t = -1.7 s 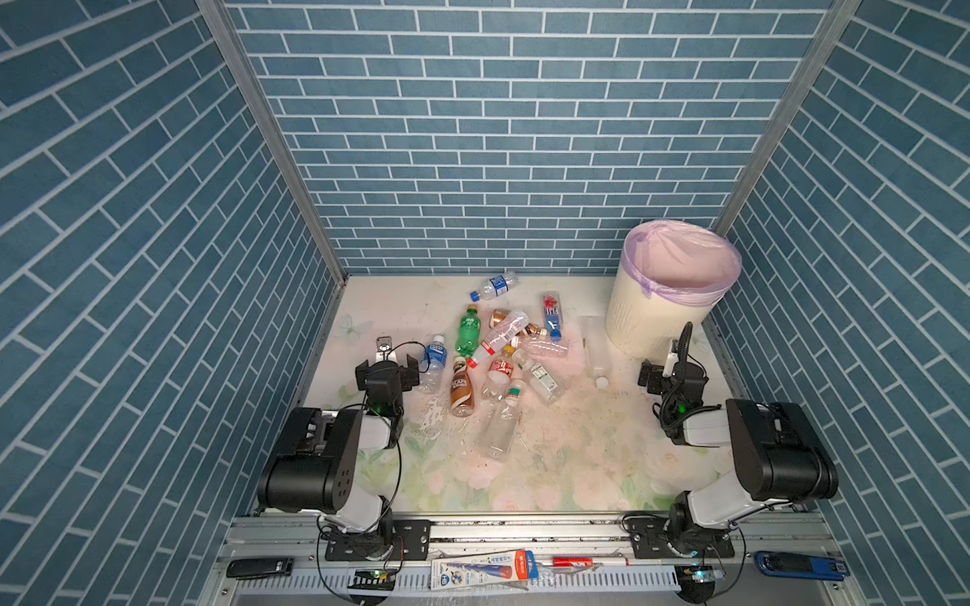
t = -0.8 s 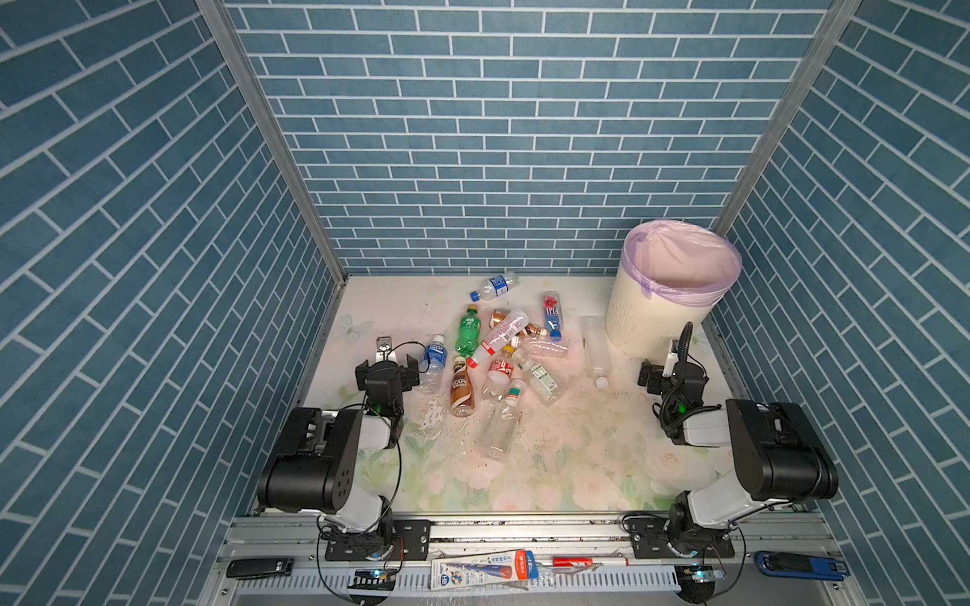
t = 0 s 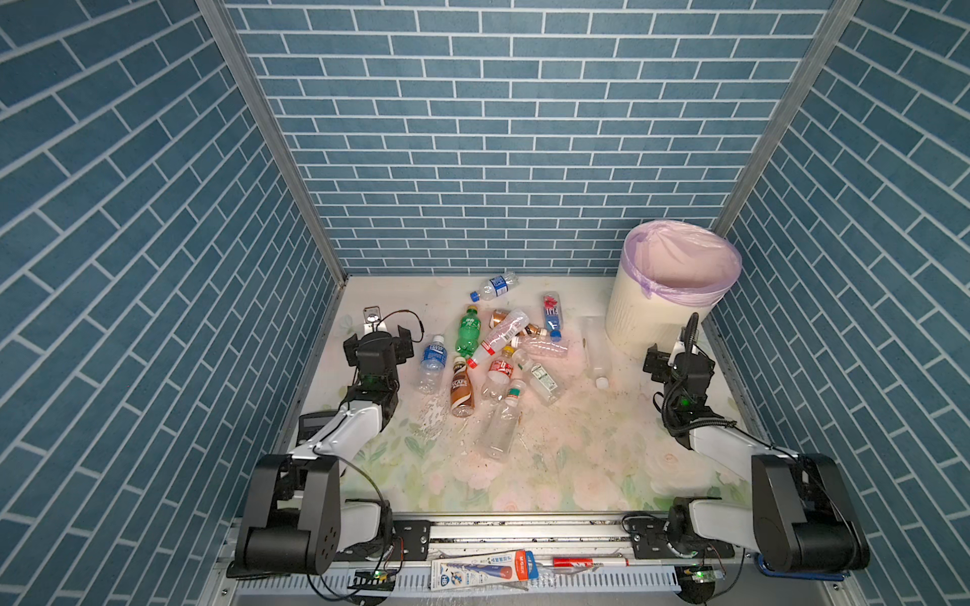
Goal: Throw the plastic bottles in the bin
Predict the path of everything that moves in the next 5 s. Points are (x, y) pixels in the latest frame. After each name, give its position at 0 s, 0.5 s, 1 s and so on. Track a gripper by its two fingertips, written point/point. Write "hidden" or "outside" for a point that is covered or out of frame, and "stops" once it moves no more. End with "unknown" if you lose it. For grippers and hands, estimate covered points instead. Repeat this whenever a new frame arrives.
clear square bottle with white cap: (596, 350) (596, 350) (596, 350) (596, 350) (596, 350) (596, 316) (630, 241) (682, 179) hidden hidden hidden
robot's left gripper: (359, 335)/(399, 329) (415, 330)/(454, 325) (514, 343)/(548, 356) (524, 347)/(558, 360) (529, 342)/(562, 354) (531, 333)/(565, 346) (539, 290)/(576, 306) (554, 264)/(592, 282) (551, 281)/(587, 297) (547, 292)/(583, 307) (534, 297)/(570, 312)
robot's right gripper: (657, 346)/(698, 355) (634, 338)/(676, 344) (596, 345)/(632, 348) (584, 350)/(616, 352) (585, 349)/(602, 349) (586, 333)/(604, 333) (599, 242)/(620, 240) (705, 180)/(734, 182) (666, 229)/(713, 232) (622, 247)/(650, 246) (610, 258)/(615, 258)

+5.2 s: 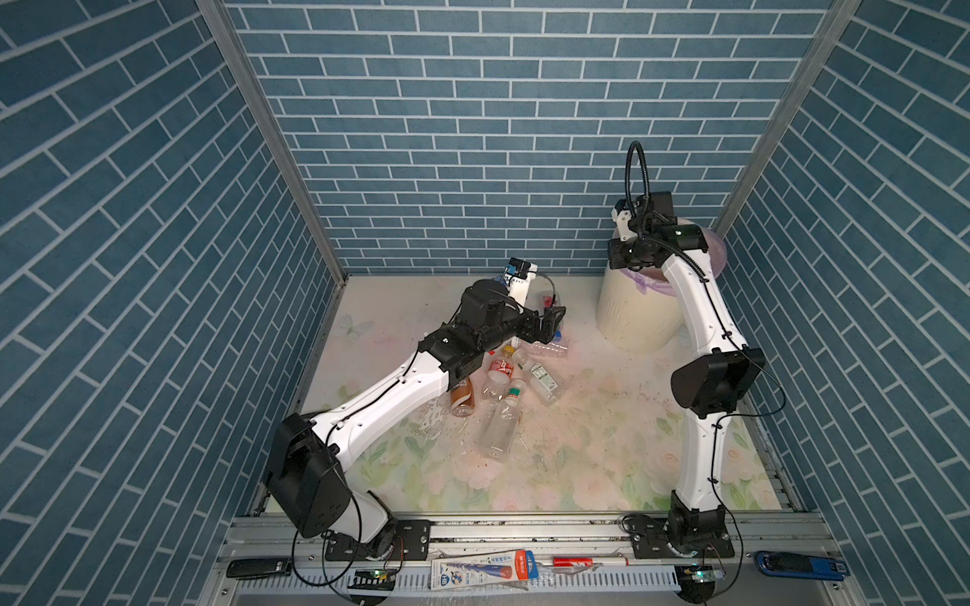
white bin with pink liner: (658, 283) (640, 279) (635, 278) stops
blue-label water bottle with white cap: hidden hidden hidden (433, 364) (433, 364) (433, 364) (431, 364) (439, 315) (463, 298) (474, 296) (478, 297)
robot's left gripper: (528, 296)/(564, 310) (495, 298)/(533, 305) (469, 313)/(508, 313) (429, 328)/(468, 321) (411, 367)/(447, 356) (415, 375)/(447, 366) (420, 373)/(441, 367) (430, 330)/(450, 325) (461, 315)/(478, 313) (477, 314)/(494, 315) (477, 315)/(494, 316)
robot's right gripper: (609, 256)/(611, 256) (587, 256)/(590, 255) (571, 253)/(597, 249) (558, 247)/(596, 234) (516, 325)/(545, 304) (511, 335)/(539, 316) (513, 333)/(543, 316) (520, 312)/(551, 305) (509, 281)/(536, 282) (493, 289)/(516, 292) (493, 280)/(516, 283)

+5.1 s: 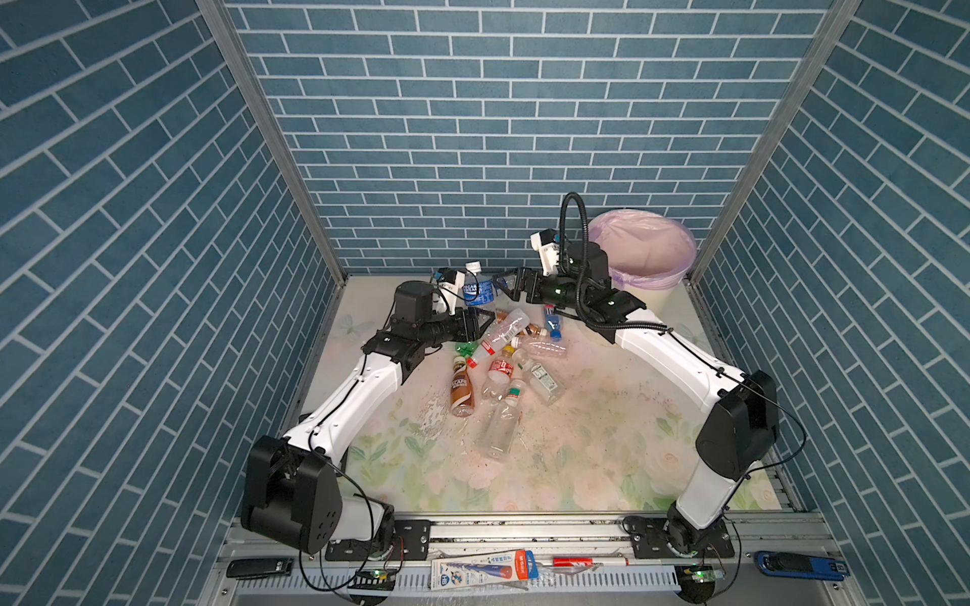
blue-label water bottle with white cap: (479, 297) (482, 299) (483, 301) (495, 288) (527, 254) (553, 227) hidden hidden hidden hidden hidden
robot's left gripper: (477, 316)/(495, 316) (480, 318)/(497, 318) (480, 321)/(497, 320) (479, 322)/(498, 321) (477, 318)/(504, 319) (493, 273)/(526, 285) (505, 269)/(538, 280) (499, 296)/(532, 304) (459, 344)/(495, 341) (439, 396)/(475, 388) (445, 403)/(477, 395)
robot's right gripper: (492, 279)/(514, 282) (477, 290)/(496, 290) (472, 295)/(488, 295) (473, 295)/(487, 296) (500, 269)/(514, 271) (568, 194)/(590, 192) (640, 189)/(679, 192) (632, 206)/(676, 209) (546, 256)/(584, 247) (517, 302)/(553, 286) (512, 321)/(546, 302)

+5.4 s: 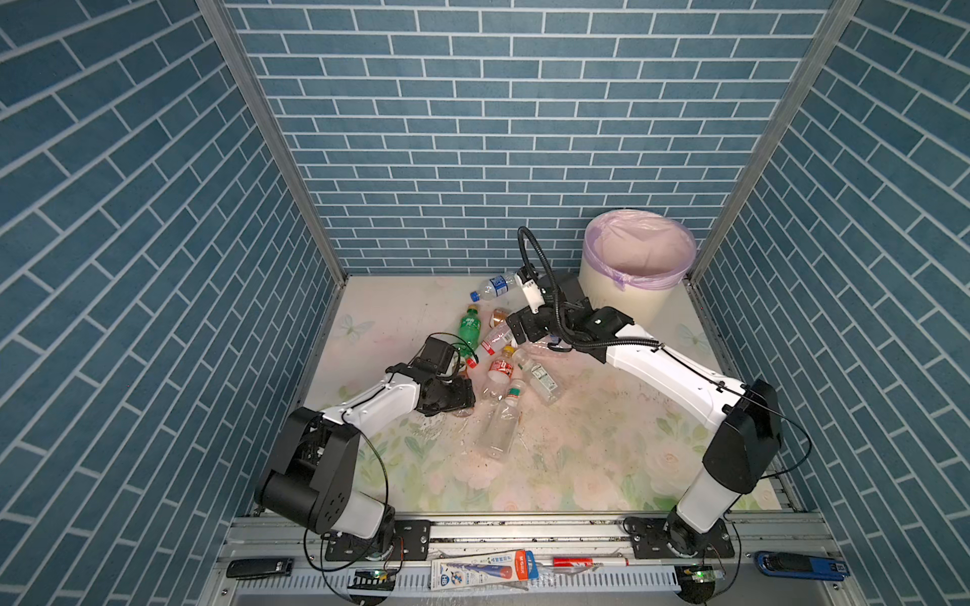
brown coffee bottle: (461, 389) (459, 385) (456, 301) (482, 277) (490, 280) (495, 281) (498, 283) (538, 260) (646, 202) (641, 234) hidden
robot's left gripper: (448, 406)/(475, 400) (450, 400)/(470, 396) (449, 327)/(468, 325) (475, 302)/(491, 301) (482, 301)/(496, 300) (488, 304)/(502, 304) (488, 305)/(506, 305) (486, 305)/(510, 306) (504, 312)/(530, 321) (517, 296)/(543, 311) (512, 298)/(540, 314)
robot's right gripper: (508, 320)/(541, 301) (505, 313)/(539, 296) (513, 290)/(544, 287) (509, 267)/(535, 272) (494, 264)/(512, 272) (487, 256)/(499, 264) (488, 258)/(495, 263) (513, 246)/(523, 249) (664, 151)/(685, 152) (636, 190)/(670, 189) (633, 198)/(682, 197)

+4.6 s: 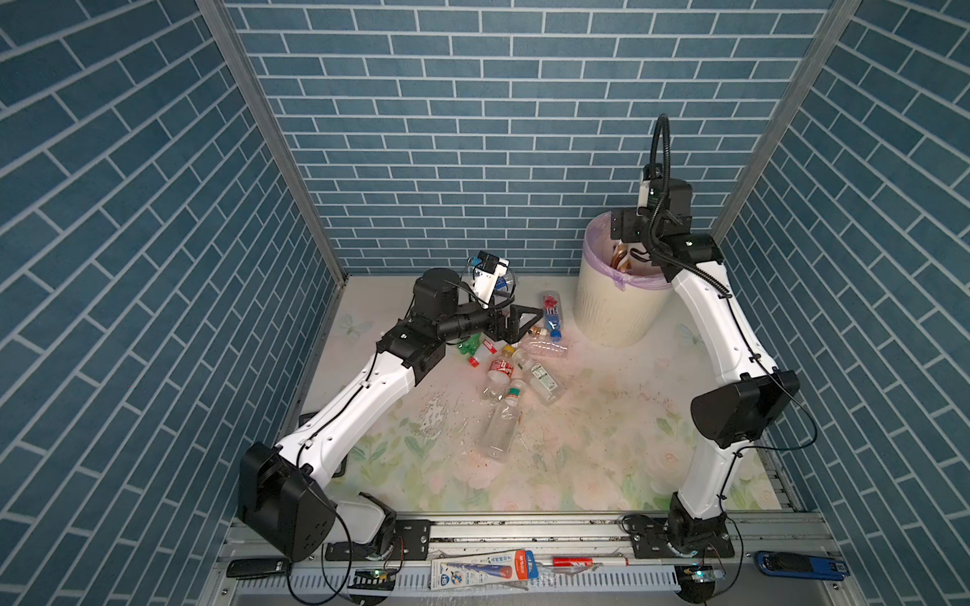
clear bottle with green cap: (502, 424) (502, 424) (502, 424) (502, 424) (502, 424) (502, 424) (502, 424) (502, 424) (510, 406) (519, 346) (541, 318)
robot's left gripper: (516, 298)/(542, 313) (510, 297)/(539, 312) (486, 298)/(521, 305) (477, 341)/(511, 343) (481, 397)/(517, 406) (483, 423)/(520, 435) (480, 427)/(513, 438) (491, 430)/(513, 437) (495, 422)/(518, 429) (498, 374)/(521, 379) (516, 310)/(539, 315)
robot's right gripper: (617, 214)/(661, 211) (633, 196)/(682, 196) (586, 231)/(632, 224) (563, 283)/(604, 273) (562, 329)/(600, 322) (573, 346)/(611, 342) (574, 349)/(611, 345) (574, 349)/(612, 345) (573, 347)/(610, 345) (563, 324)/(598, 325) (546, 253)/(578, 259)

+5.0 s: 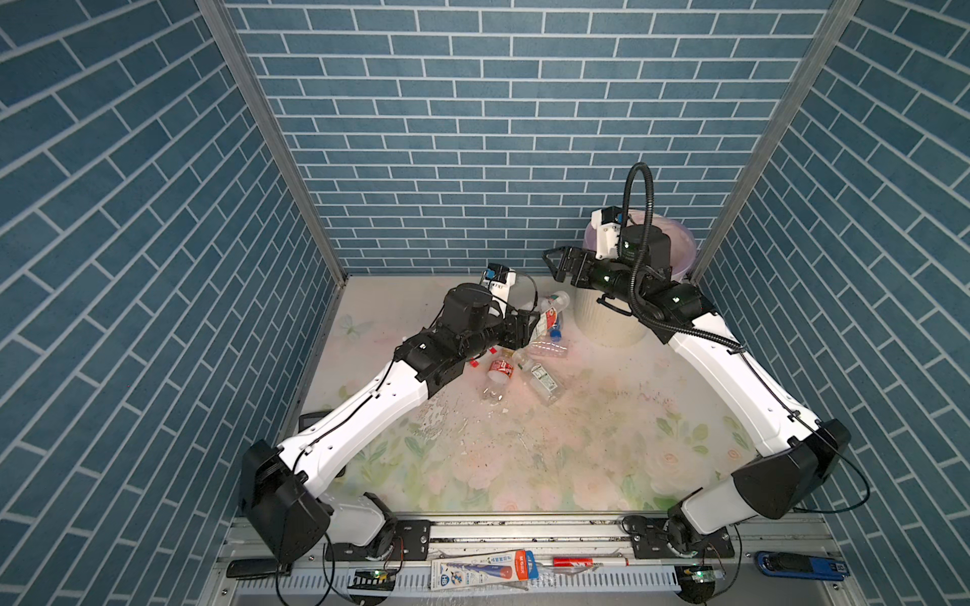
clear bottle with green cap: (541, 318) (538, 309) (524, 295) (521, 288) (520, 286) (549, 276) (618, 245) (688, 215) (684, 219) (638, 260) (642, 266)
robot's left gripper: (516, 310)/(539, 315) (515, 300)/(536, 302) (502, 291)/(521, 291) (499, 280)/(519, 279) (501, 283)/(520, 282) (498, 284)/(522, 284) (488, 280)/(521, 280) (519, 249)/(553, 252) (528, 246)/(561, 249) (529, 255)/(562, 258) (528, 269)/(561, 270)
robot's right gripper: (546, 253)/(577, 259) (561, 255)/(589, 267) (552, 261)/(572, 280) (543, 252)/(555, 276) (529, 251)/(536, 272) (526, 251)/(529, 262) (540, 220)/(549, 227) (672, 173)/(690, 179) (757, 127)/(780, 136) (650, 195)/(690, 207) (658, 183)/(701, 196)

